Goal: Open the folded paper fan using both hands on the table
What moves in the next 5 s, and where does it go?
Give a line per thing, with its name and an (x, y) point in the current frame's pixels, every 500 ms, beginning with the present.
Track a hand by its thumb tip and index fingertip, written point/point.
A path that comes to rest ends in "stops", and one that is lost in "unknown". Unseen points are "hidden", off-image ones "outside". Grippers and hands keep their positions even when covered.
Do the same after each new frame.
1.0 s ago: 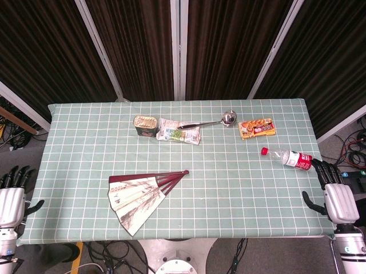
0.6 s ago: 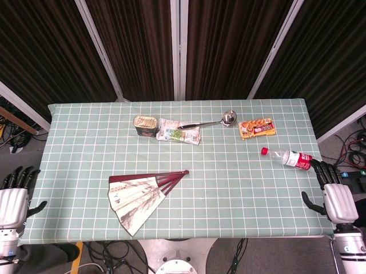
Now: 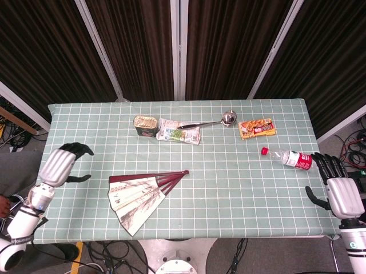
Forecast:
paper folding fan with dark red ribs: (141, 196) (141, 196) (141, 196) (141, 196) (140, 196) (138, 191) (130, 169) (138, 172) (142, 172) (145, 172) (156, 165)
left robot hand: (90, 176)/(93, 154) (130, 178)/(142, 160) (142, 179)/(152, 163) (148, 181)/(154, 169) (150, 181)/(153, 172) (146, 176)/(147, 170) (134, 163)/(132, 158) (142, 165)/(138, 161) (149, 167)/(144, 162) (152, 167)/(147, 161) (144, 169)/(140, 164)
right robot hand: (307, 187)/(312, 155) (311, 188)/(316, 155) (313, 189)/(319, 156) (313, 188)/(319, 156) (314, 188)/(320, 156) (307, 189)/(311, 157) (267, 196)/(264, 166) (215, 193)/(205, 167) (181, 185)/(174, 160) (167, 174)/(158, 159) (180, 157)/(176, 141)

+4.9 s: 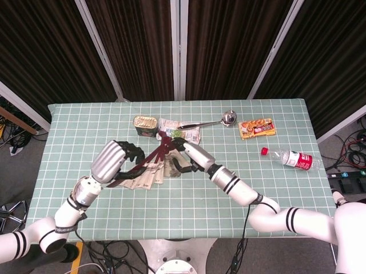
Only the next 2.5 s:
paper folding fan with dark red ribs: (151, 168) (174, 156) (174, 154) (176, 159) (176, 164) (178, 167)
left robot hand: (145, 168)/(140, 163) (139, 173)/(138, 169) (138, 174)/(142, 168) (142, 182)/(148, 175) (145, 188)/(157, 176) (131, 189)/(146, 157)
right robot hand: (174, 160)/(171, 143) (206, 143)/(198, 135) (220, 146)/(213, 132) (225, 158)/(220, 143) (230, 170)/(219, 151) (246, 178)/(238, 150)

